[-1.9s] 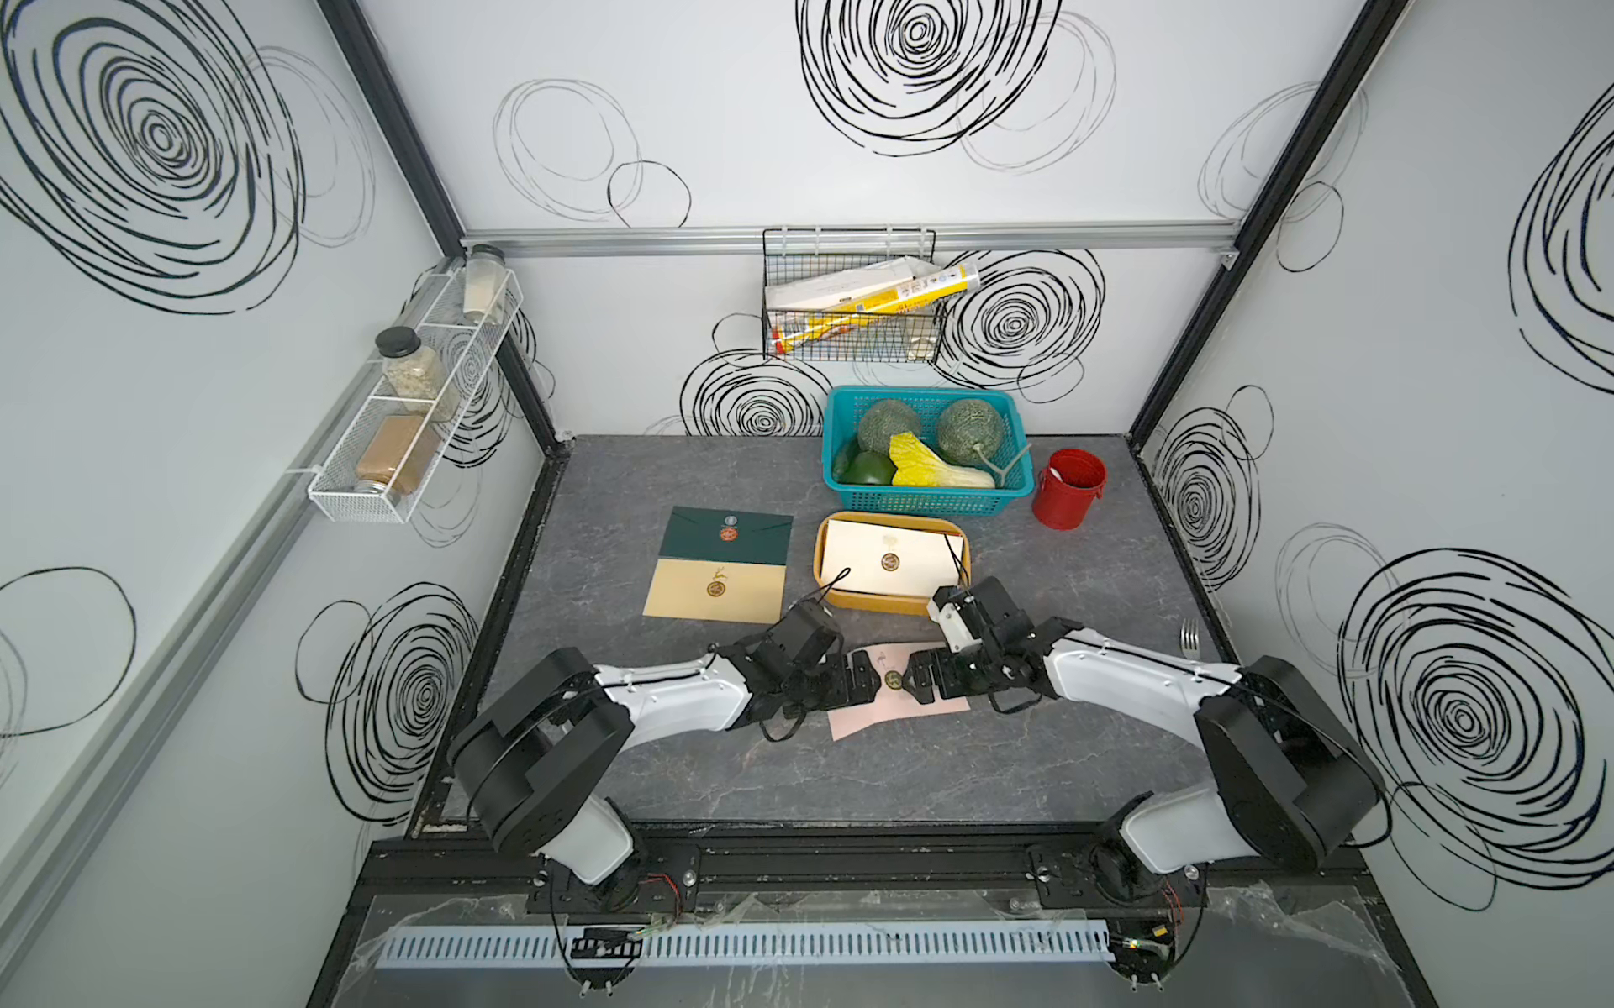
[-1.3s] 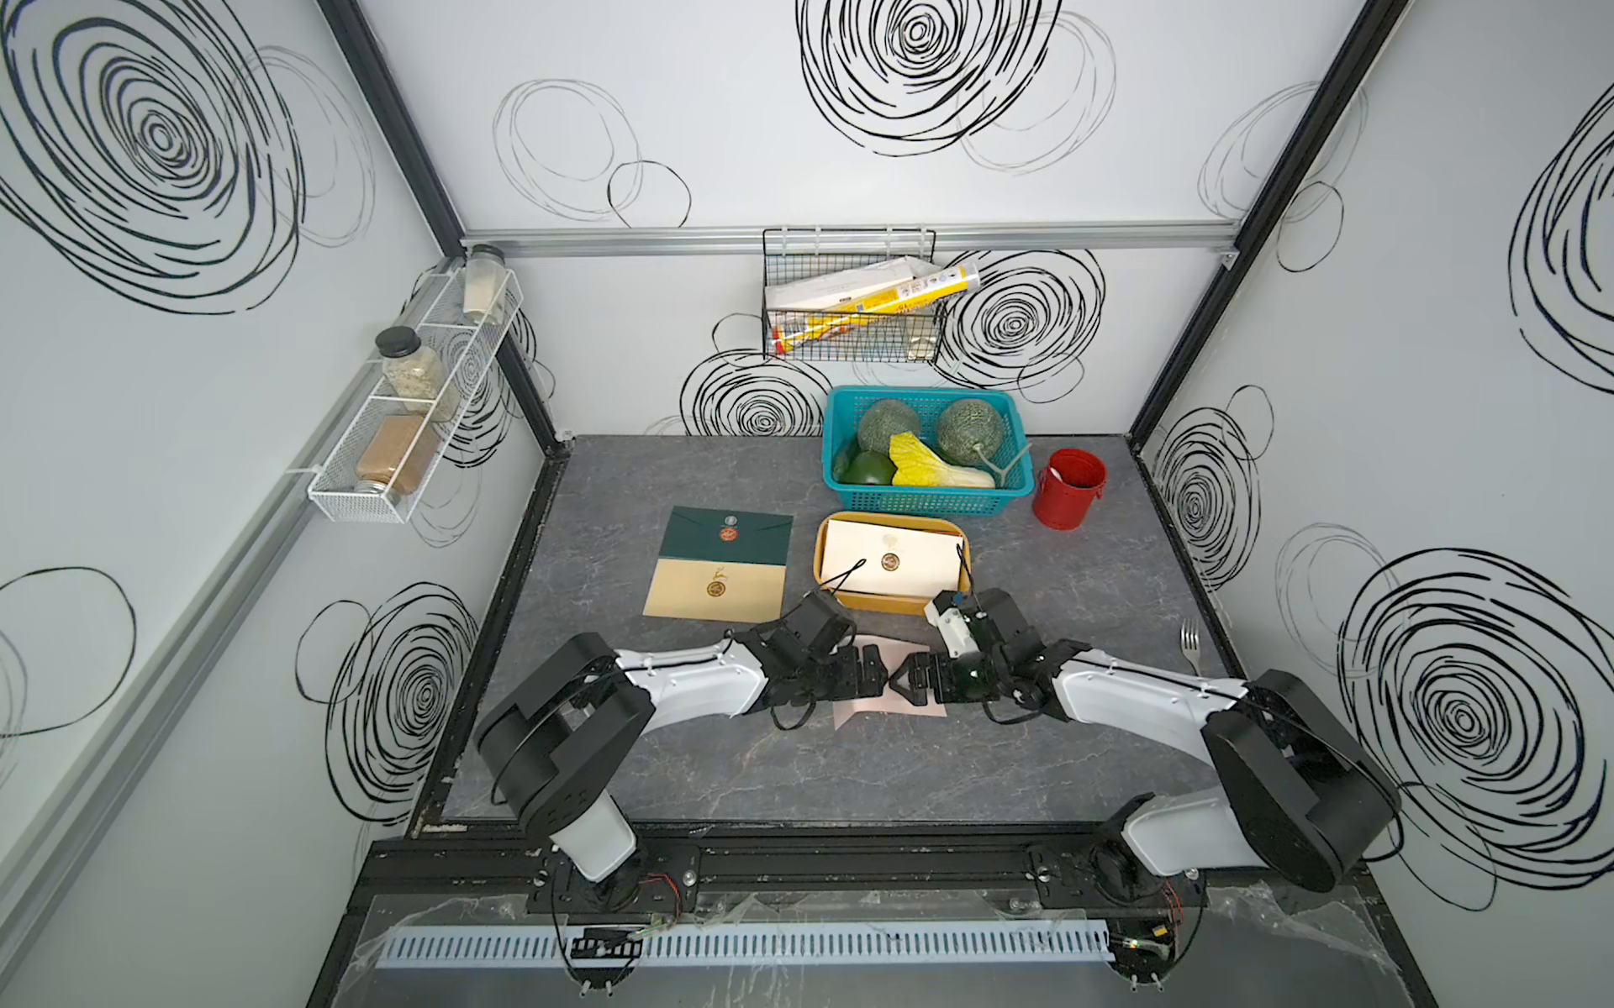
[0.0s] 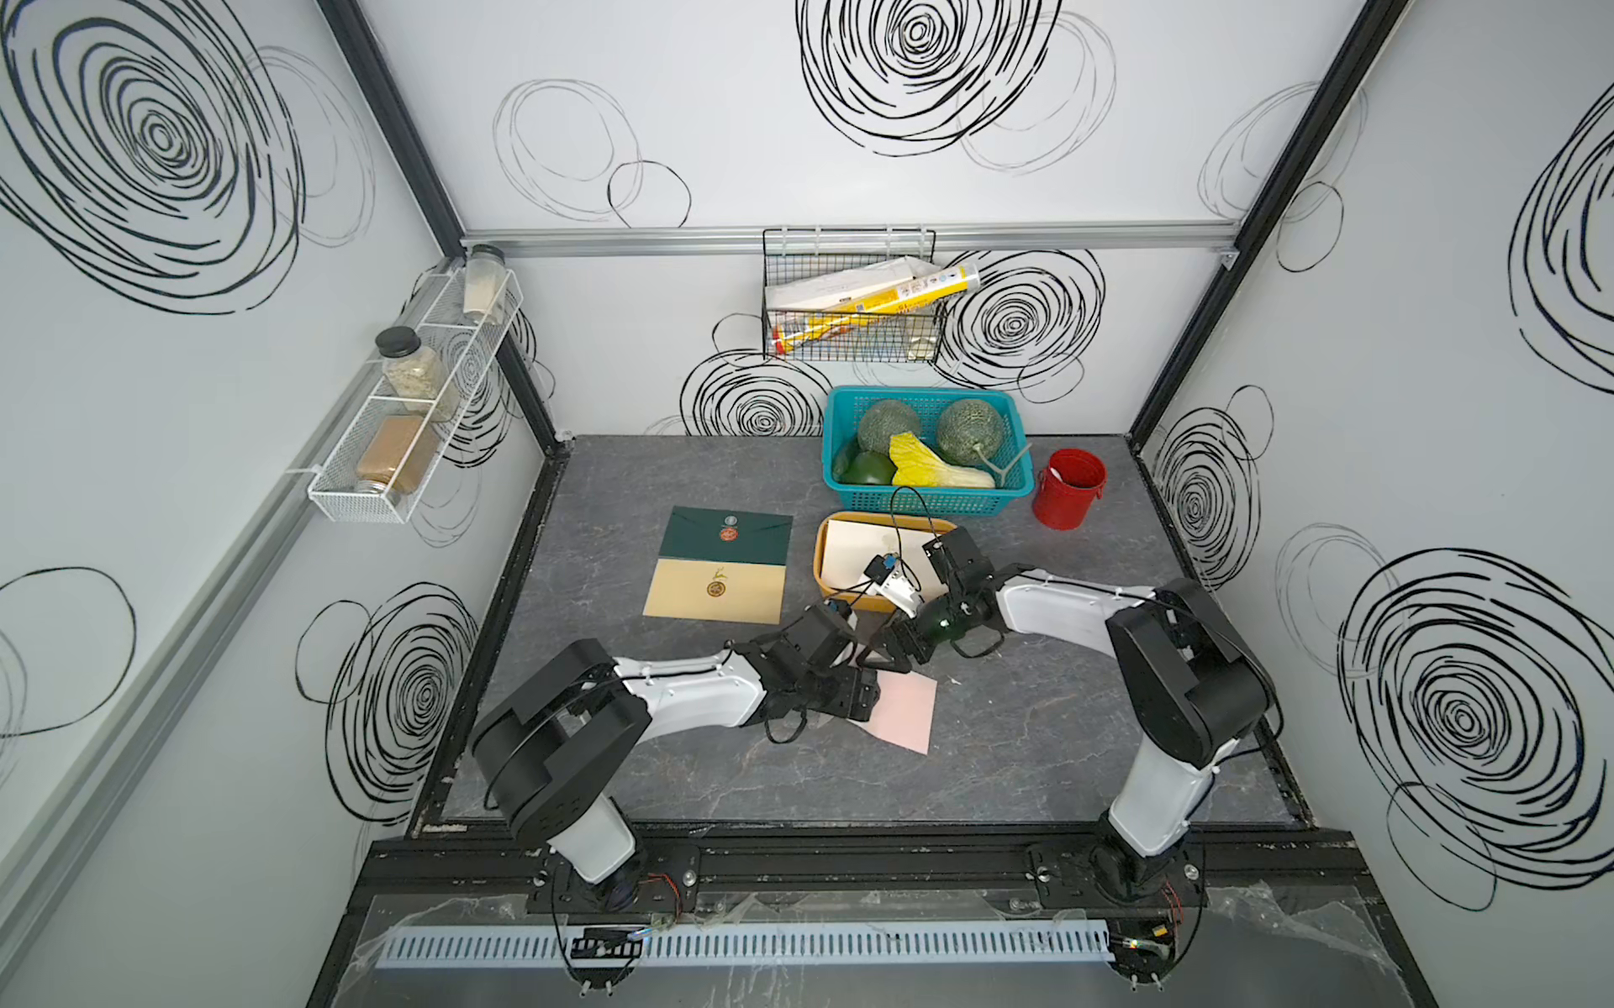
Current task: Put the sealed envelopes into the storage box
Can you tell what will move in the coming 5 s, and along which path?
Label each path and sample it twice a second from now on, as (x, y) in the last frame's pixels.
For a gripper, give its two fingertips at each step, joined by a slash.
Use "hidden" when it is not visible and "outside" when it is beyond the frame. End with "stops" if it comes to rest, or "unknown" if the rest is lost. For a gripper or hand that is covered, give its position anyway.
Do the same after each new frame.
pink envelope: (878, 701) (868, 708) (863, 701) (907, 642) (928, 563) (903, 591) (886, 617) (880, 635) (888, 592) (905, 580) (905, 580)
yellow storage box: (890, 564) (890, 564) (890, 564) (892, 566) (889, 580) (885, 617) (882, 639) (880, 638) (888, 595) (905, 582) (905, 582)
white envelope: (890, 559) (890, 559) (890, 559) (892, 561) (889, 577) (885, 615) (883, 638) hidden hidden hidden hidden
robot's left gripper: (822, 685)/(873, 696) (822, 685)/(873, 695) (743, 624)/(801, 613) (790, 580)/(833, 572) (808, 589)/(821, 588) (798, 617)/(809, 618) (794, 621)/(804, 621) (793, 618)/(801, 617) (807, 597)/(813, 595) (742, 554)/(799, 538) (707, 598)/(763, 595)
robot's right gripper: (858, 663)/(872, 643) (866, 672)/(866, 671) (871, 668)/(872, 668) (914, 617)/(914, 617) (924, 526)/(925, 525) (890, 571)/(890, 570) (887, 587)/(888, 586) (881, 599)/(889, 586) (956, 459)/(1019, 439) (957, 480)/(1018, 470) (874, 598)/(926, 581)

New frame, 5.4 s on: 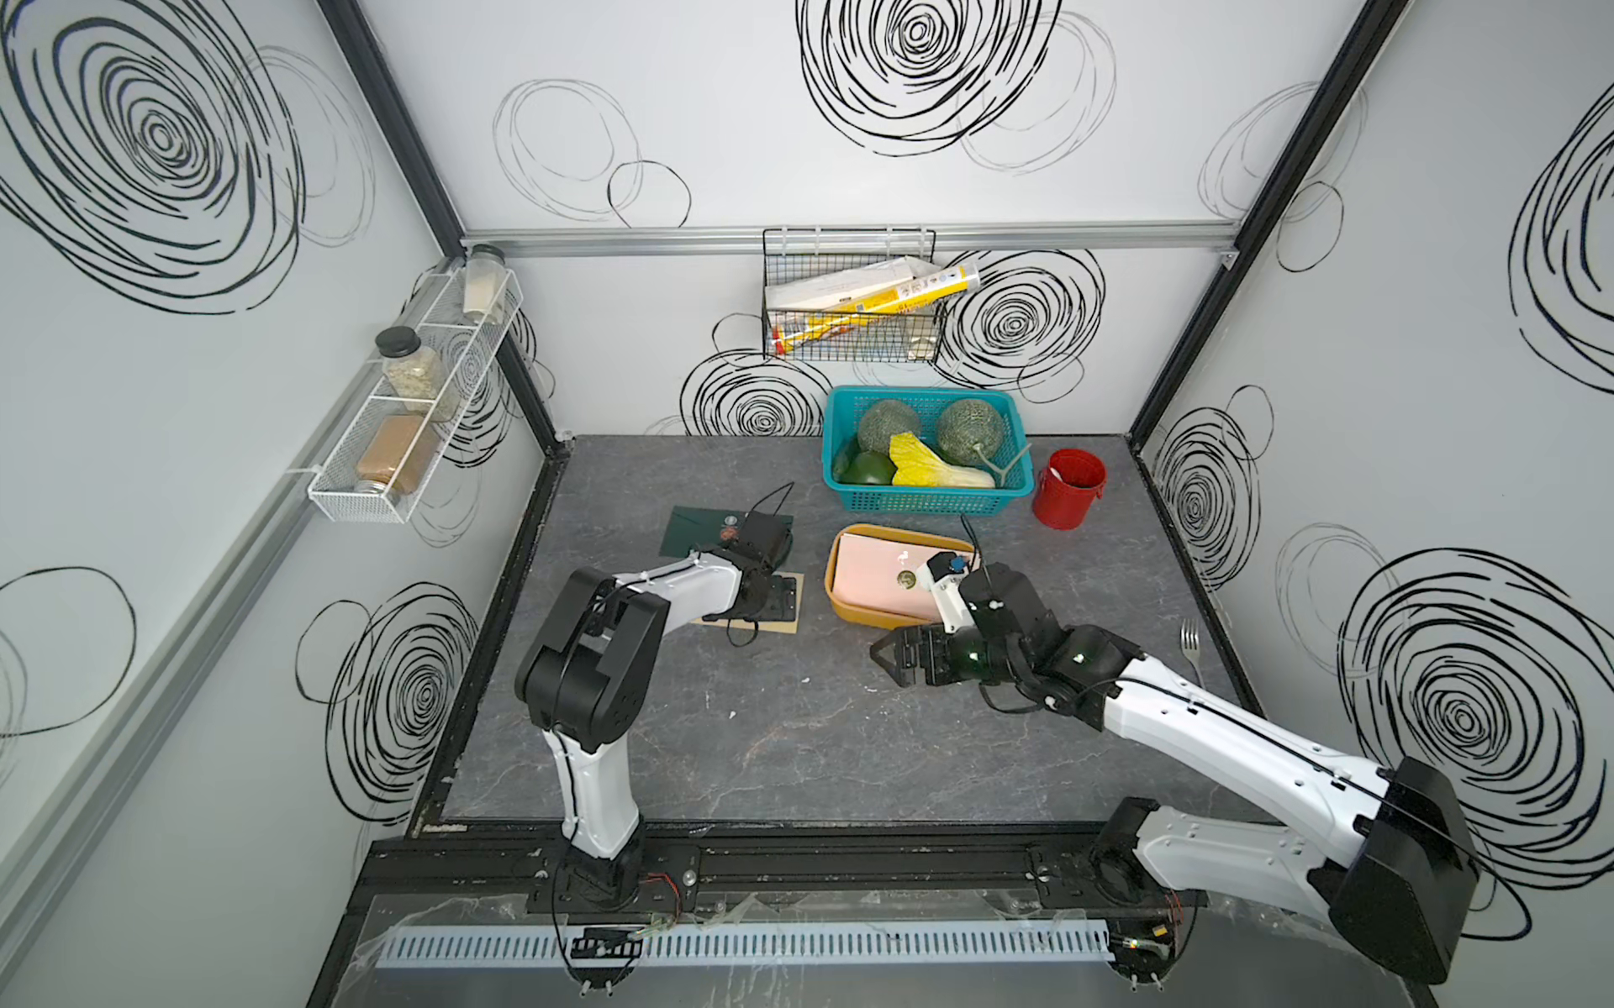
tan envelope: (734, 600) (807, 699) (820, 709) (831, 711) (835, 707) (835, 701) (835, 696) (836, 701) stops
robot's left gripper: (726, 610)/(783, 610) (797, 711)/(861, 709) (755, 676)/(817, 659) (752, 702)/(813, 693) (767, 701)/(826, 694) (778, 699)/(835, 691) (771, 700)/(828, 691) (815, 643)/(853, 666) (826, 670)/(852, 696) (835, 654)/(861, 682) (850, 660)/(871, 686)
robot's right gripper: (871, 652)/(922, 644) (908, 640)/(964, 642) (905, 690)/(959, 693) (873, 704)/(926, 712) (863, 697)/(914, 713) (852, 694)/(901, 708) (848, 696)/(889, 704) (851, 701)/(893, 699) (856, 703)/(898, 690) stops

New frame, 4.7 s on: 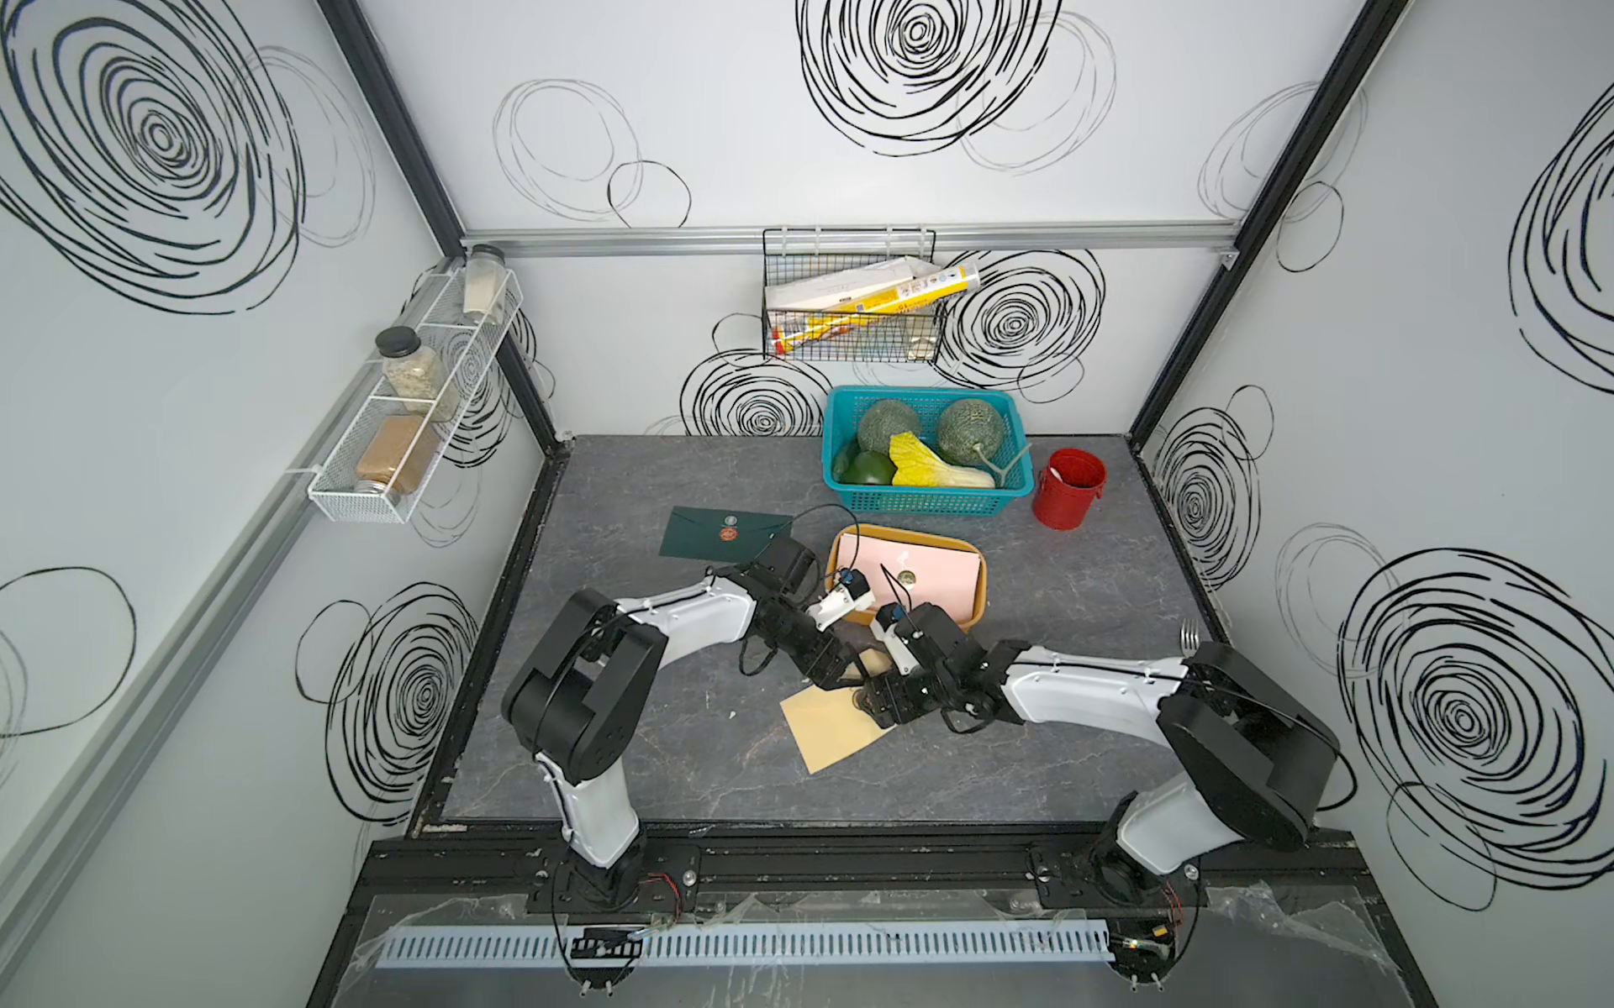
pink envelope: (905, 580) (905, 580) (905, 580) (905, 580) (905, 581) (907, 598) (893, 617) hidden hidden hidden hidden
tan envelope: (842, 708) (847, 712) (857, 718) (876, 669) (855, 613) (863, 583) (873, 599) (885, 617) stops
yellow storage box: (905, 582) (905, 582) (905, 582) (905, 582) (905, 583) (904, 601) (891, 616) stops
robot's left gripper: (843, 654)/(868, 682) (854, 666)/(872, 691) (863, 685)/(864, 686) (876, 641)/(878, 642) (855, 589)/(858, 591) (874, 558)/(876, 561) (889, 580)/(891, 583) (896, 589)/(907, 616) (765, 483)/(825, 510) (681, 571)/(742, 563) (698, 520)/(752, 515)
robot's right gripper: (861, 705)/(901, 688) (865, 710)/(903, 691) (868, 712)/(909, 691) (950, 618)/(1010, 613) (975, 586)/(998, 590) (974, 593)/(978, 594) (949, 592)/(969, 591) (992, 528)/(1035, 535) (969, 575)/(1007, 579) (956, 607)/(968, 608) (957, 599)/(966, 603)

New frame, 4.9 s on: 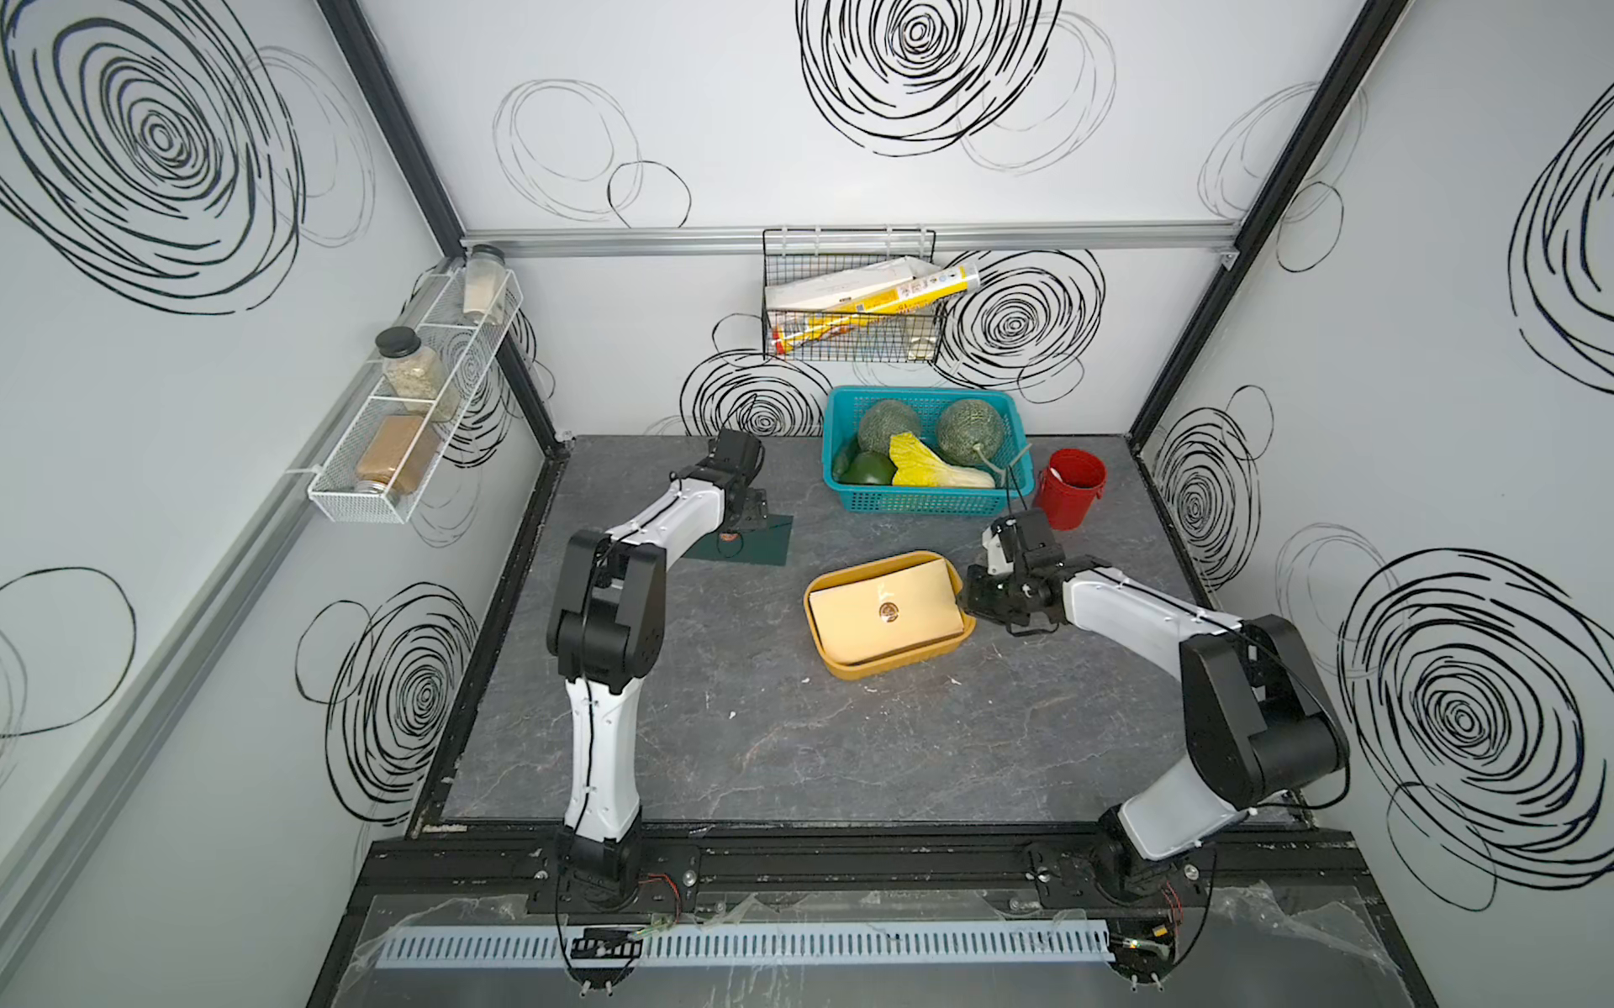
dark green envelope: (726, 534) (726, 534) (714, 592) (772, 690) (799, 705) (811, 711) (821, 705) (832, 702) (837, 716) (835, 728) (837, 731)
robot's left gripper: (694, 520)/(749, 515) (708, 530)/(761, 526) (691, 595)/(747, 588) (748, 695)/(810, 686) (771, 692)/(833, 671) (723, 716)/(785, 705) (753, 714)/(813, 707) (769, 717)/(827, 713) (772, 681)/(826, 684) (818, 669)/(856, 691) (844, 687)/(867, 703)
robot's right gripper: (957, 598)/(968, 602) (962, 595)/(973, 601) (961, 526)/(1000, 541) (940, 614)/(994, 624) (916, 692)/(970, 703) (863, 709)/(921, 723) (836, 705)/(894, 718) (829, 699)/(886, 713) (846, 718)/(897, 719) stops

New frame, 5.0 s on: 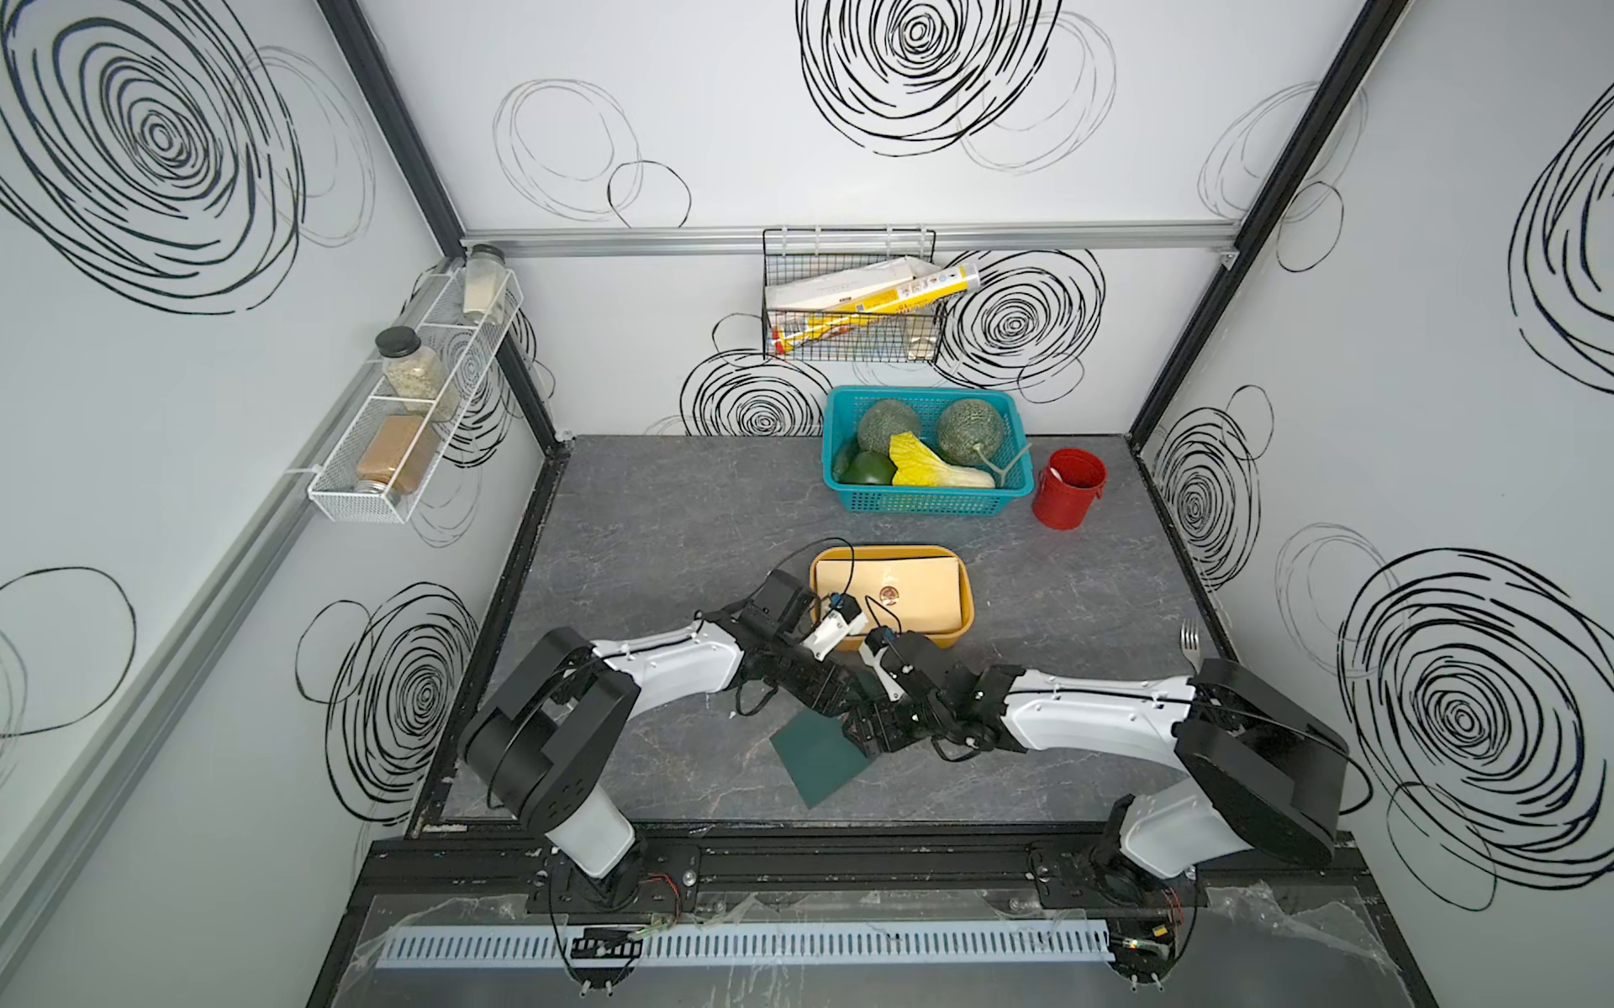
dark green envelope: (837, 731) (846, 680) (854, 630) (863, 580) (863, 579) (875, 591) (875, 605) (875, 607) (860, 607) stops
yellow storage box: (890, 597) (890, 597) (890, 597) (890, 597) (889, 604) (882, 610) (877, 610) (875, 610) (860, 610) stops
robot's left gripper: (844, 687)/(867, 703) (861, 690)/(862, 691) (861, 633)/(863, 634) (867, 553)/(869, 554) (877, 545)/(879, 547) (894, 574)/(895, 577) (852, 531)/(886, 580) (717, 477)/(782, 489) (705, 557)/(768, 554) (689, 554)/(751, 543) (597, 580)/(662, 564)
robot's right gripper: (847, 730)/(892, 713) (853, 724)/(904, 702) (965, 612)/(1020, 618) (965, 592)/(983, 594) (966, 590)/(968, 590) (957, 587)/(959, 587) (955, 584)/(956, 584) (954, 596)/(960, 598) (931, 612)/(944, 618) (941, 578)/(978, 590) (1054, 561)/(1118, 578)

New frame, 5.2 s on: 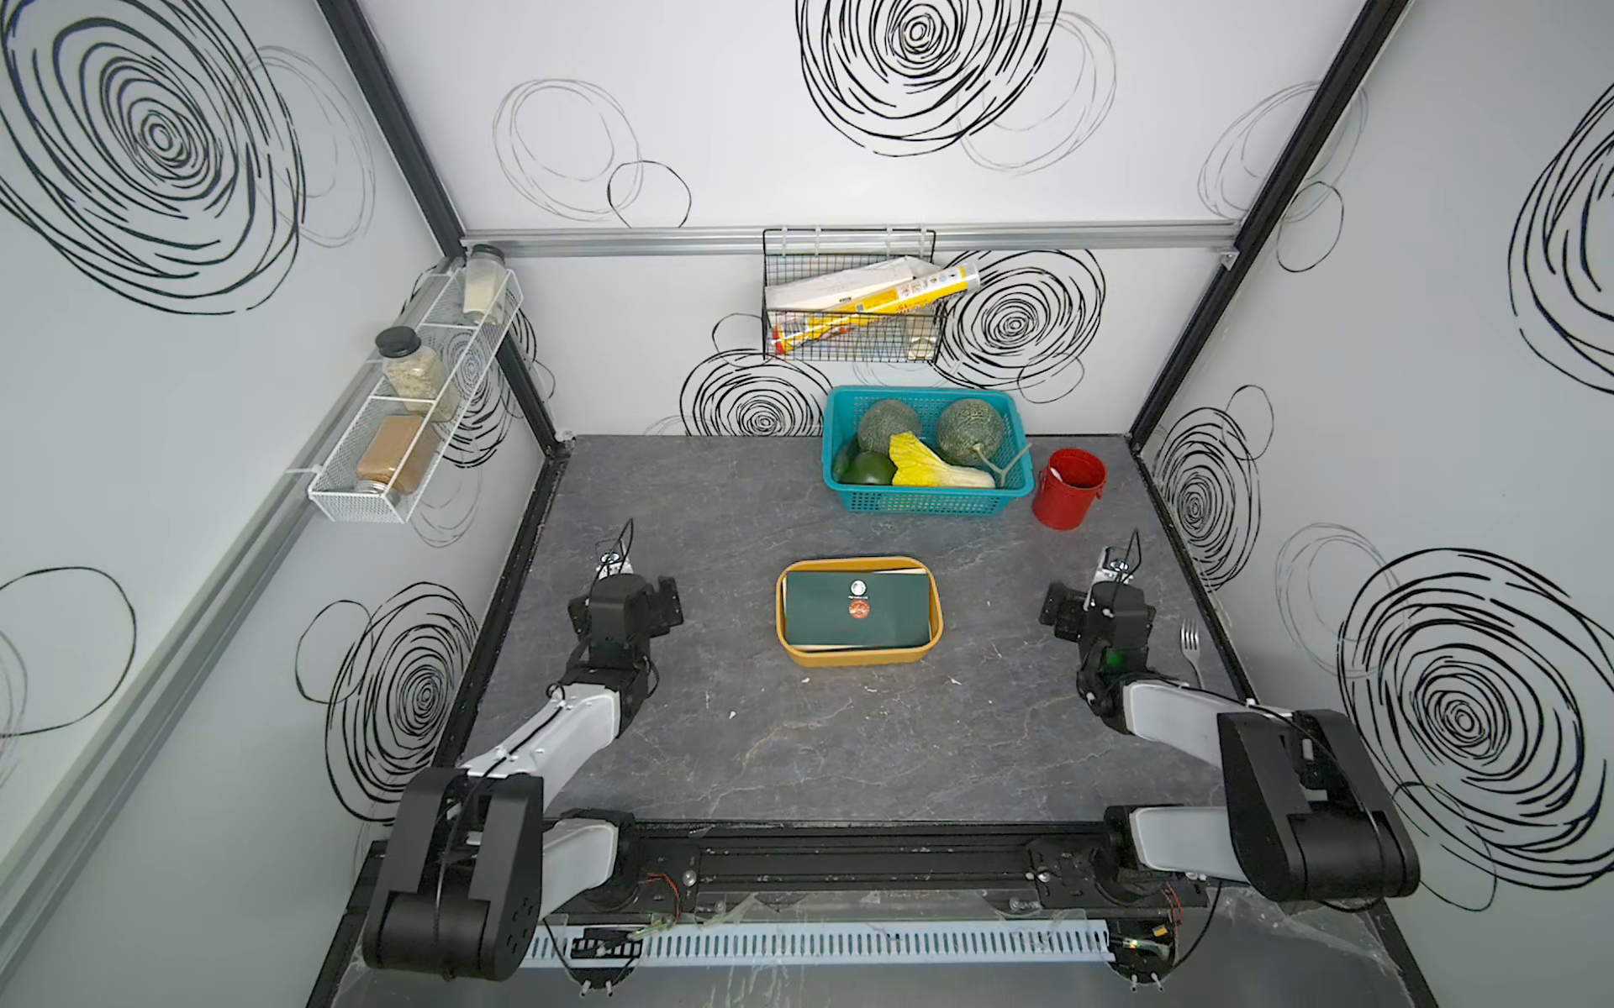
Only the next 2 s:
robot's left gripper: (593, 596)/(657, 581) (624, 581)/(686, 577) stops

